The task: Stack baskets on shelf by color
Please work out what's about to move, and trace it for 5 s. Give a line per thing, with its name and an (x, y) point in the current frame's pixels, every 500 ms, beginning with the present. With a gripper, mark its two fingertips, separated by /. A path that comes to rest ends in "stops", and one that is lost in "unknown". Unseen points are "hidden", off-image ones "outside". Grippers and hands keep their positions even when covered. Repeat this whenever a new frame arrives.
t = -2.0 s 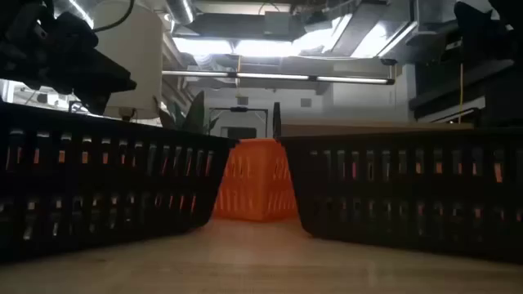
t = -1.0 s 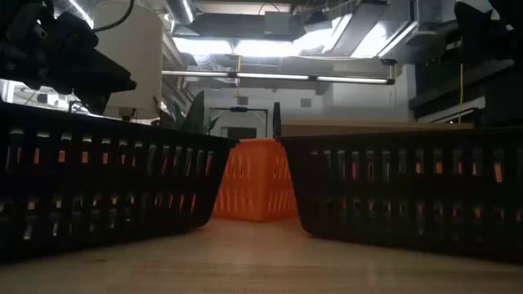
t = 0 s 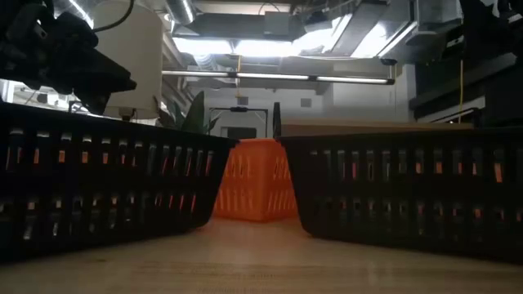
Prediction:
orange plastic basket: (464, 186) (464, 186) (464, 186) (464, 186) (464, 186) (464, 186) (464, 186) (464, 186) (464, 186) (464, 186) (461, 161)
robot's left gripper: (133, 80)/(128, 72) (136, 57)/(130, 48) (132, 15)/(125, 4) (133, 19)/(126, 9) (135, 30)/(128, 20) (135, 30)/(129, 22) (131, 12)/(125, 5) stops
robot's right gripper: outside/(455, 0) outside/(450, 1) outside outside outside (415, 10)/(400, 34) (429, 102)/(428, 112) (427, 103)/(422, 121) (430, 162)/(427, 171) (439, 207)/(439, 209) (442, 197)/(442, 197)

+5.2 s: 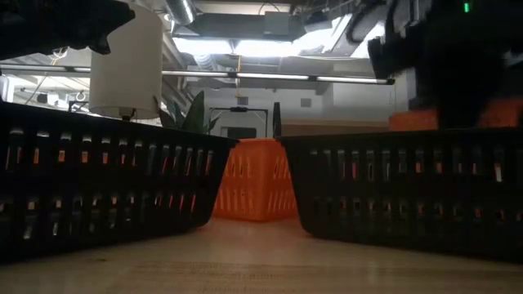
orange plastic basket: (459, 144) (370, 48) (339, 68) (318, 83) (314, 92) (310, 102) stops
red plastic basket: (350, 181) (350, 181) (350, 181) (350, 181) (350, 181) (350, 181) (350, 181) (350, 181) (351, 172) (354, 148) (356, 125)
robot's right gripper: (435, 155)/(435, 155) (351, 63)/(351, 63) (320, 64)/(320, 64) (309, 97)/(309, 97) (306, 107)/(305, 107) (306, 104)/(305, 104) (309, 65)/(309, 72) (315, 100)/(311, 107) (340, 160)/(336, 164) (343, 181)/(343, 182) (368, 115)/(368, 115)

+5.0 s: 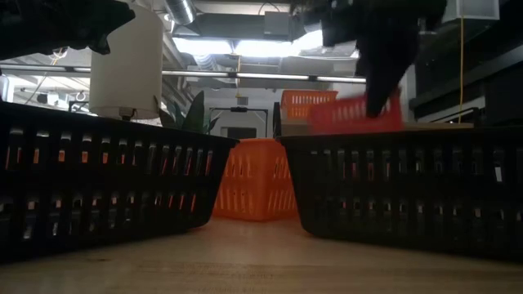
red plastic basket: (356, 125) (362, 113) (367, 101) (371, 93) (366, 103) (365, 107) stops
robot's right gripper: (368, 115)/(368, 115) (387, 46)/(387, 46) (397, 52)/(397, 52) (380, 95)/(380, 95) (375, 101)/(375, 101) (373, 112)/(371, 113) (365, 88)/(363, 89) (390, 9)/(382, 26) outside/(509, 82) outside outside

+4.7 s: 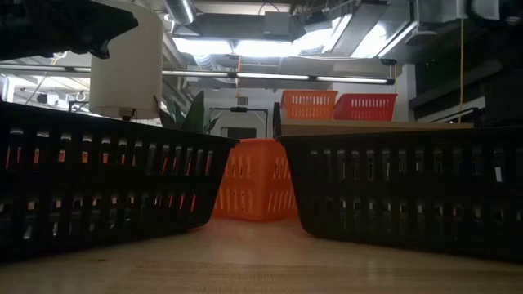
red plastic basket: hidden hidden (478, 186) (457, 186) (449, 186) (449, 186) (449, 186) (401, 66) (380, 20) (366, 42) (363, 74)
robot's right gripper: outside outside (466, 195)/(471, 190) (395, 141)/(395, 139) (491, 124)/(472, 128) (513, 183)/(492, 177) (493, 194)/(491, 194) (400, 76)/(399, 76) outside (361, 50)/(361, 50) (359, 80)/(359, 80)

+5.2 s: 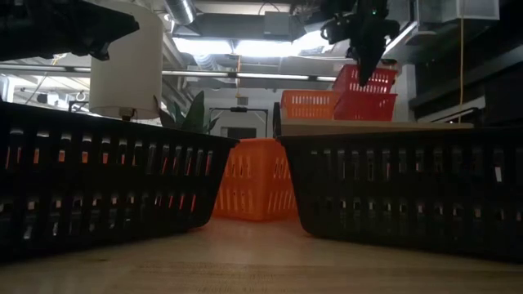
red plastic basket: (364, 81) (365, 86) (365, 105) stops
black plastic basket: (410, 191) (410, 191) (410, 191) (410, 191) (410, 191) (410, 191) (415, 192) (423, 193) (423, 193) (423, 193) (426, 188)
orange plastic basket: (255, 180) (255, 180) (255, 180) (255, 180) (255, 180) (255, 180) (262, 180) (272, 180) stops
robot's left gripper: (135, 22)/(131, 17) (135, 22)/(131, 17) (135, 22)/(131, 17) (140, 40)/(137, 36) (137, 110)/(136, 109) (115, 157)/(117, 158) (201, 156)/(205, 153) (260, 103)/(262, 101) (219, 96)/(219, 96) (155, 95)/(152, 97) (138, 33)/(136, 33)
robot's right gripper: (358, 86)/(358, 86) (359, 91)/(358, 91) (362, 86)/(360, 88) (378, 32)/(373, 43) (449, 63)/(440, 76) (482, 72)/(471, 87) outside/(512, 43) outside/(504, 46) outside outside outside

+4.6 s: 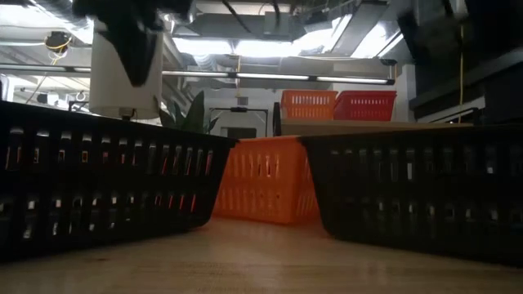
black plastic basket: (423, 193) (426, 187) (429, 182) (436, 131) (437, 85) (427, 64) (417, 43) (416, 53) (422, 85) (426, 105) (426, 108)
robot's left gripper: (144, 83)/(141, 85) (136, 26)/(133, 25) (132, 17)/(129, 16) outside (121, 54)/(118, 55) (126, 92)/(125, 94) (127, 93)/(126, 95) (132, 97)/(133, 99) stops
robot's right gripper: outside outside outside outside (501, 40)/(501, 40) outside (408, 40)/(408, 40) (427, 79)/(427, 79) (437, 111)/(437, 111) stops

